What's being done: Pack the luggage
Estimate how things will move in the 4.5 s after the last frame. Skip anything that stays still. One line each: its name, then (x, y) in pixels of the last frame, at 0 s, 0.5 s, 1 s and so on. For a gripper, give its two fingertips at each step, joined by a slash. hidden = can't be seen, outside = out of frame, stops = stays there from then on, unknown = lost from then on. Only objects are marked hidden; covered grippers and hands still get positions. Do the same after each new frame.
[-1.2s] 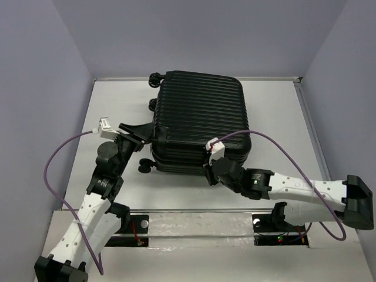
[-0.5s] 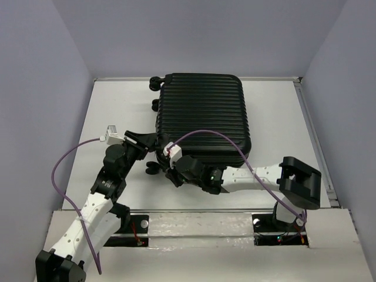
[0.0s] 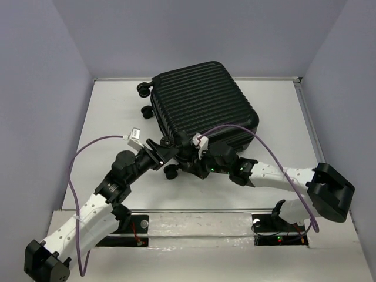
black ribbed hard-shell suitcase: (201, 113) (189, 110) (192, 113) (196, 110) (196, 110) (197, 111) (197, 114) (193, 112) (189, 114) (189, 115)
robot's left gripper: (173, 153)/(178, 149) (186, 162)/(186, 162) (160, 145)/(173, 143) (167, 156)/(184, 160) (177, 150)/(193, 158) (184, 150)/(193, 155) (192, 156)/(199, 157) (181, 150)/(188, 149) (174, 153)/(185, 152) (141, 130)/(159, 129)
robot's right gripper: (186, 169)/(186, 169) (174, 168)/(174, 168) (191, 169)/(191, 169) (202, 164)/(202, 164) (201, 164)/(201, 164) (201, 165)/(201, 165) (192, 173)/(192, 173) (176, 160)/(176, 160) (171, 170)/(183, 167) (196, 178)/(211, 172)

